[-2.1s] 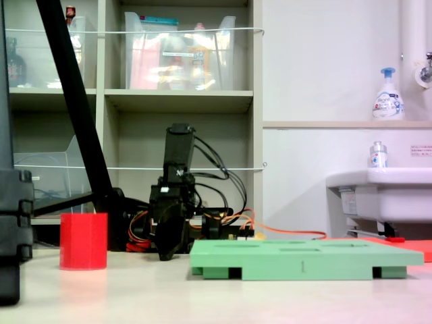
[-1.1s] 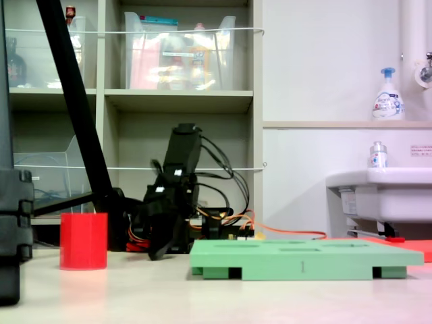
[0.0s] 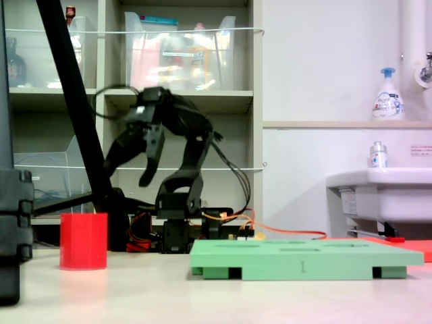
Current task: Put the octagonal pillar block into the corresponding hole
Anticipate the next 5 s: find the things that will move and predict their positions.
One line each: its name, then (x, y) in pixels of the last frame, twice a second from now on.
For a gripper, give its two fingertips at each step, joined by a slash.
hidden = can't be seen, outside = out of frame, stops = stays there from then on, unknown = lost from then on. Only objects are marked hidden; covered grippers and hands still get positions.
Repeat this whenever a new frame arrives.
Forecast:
red octagonal pillar block: (84, 241) (84, 241) (84, 241) (84, 241) (84, 241) (84, 241) (86, 241) (91, 241) (95, 241) (97, 240) (125, 232)
black robot gripper: (106, 176)/(143, 186) (63, 173)/(118, 192) (52, 195)/(116, 217) (52, 201)/(121, 227) (49, 215)/(118, 244) (50, 218)/(119, 247) (52, 222)/(121, 249) (56, 225)/(122, 249) (60, 227)/(123, 247) (66, 227)/(124, 242) (97, 220)/(152, 232)

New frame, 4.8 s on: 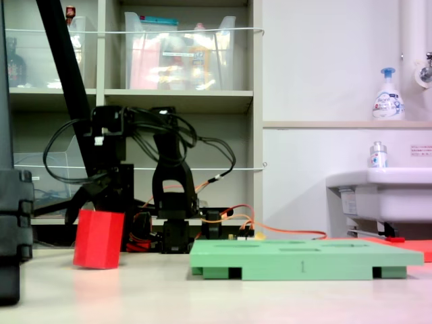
red octagonal pillar block: (99, 239) (165, 223) (231, 206) (271, 206) (284, 215) (287, 223) (287, 230) (284, 236) stops
black robot gripper: (69, 226)/(125, 240) (138, 211)/(192, 219) (207, 196)/(258, 199) (249, 196)/(298, 196) (261, 206)/(311, 205) (265, 213)/(315, 215) (263, 212)/(315, 216) (253, 189)/(316, 195) (233, 98)/(259, 98) (174, 132)/(179, 135) (155, 208)/(158, 215)

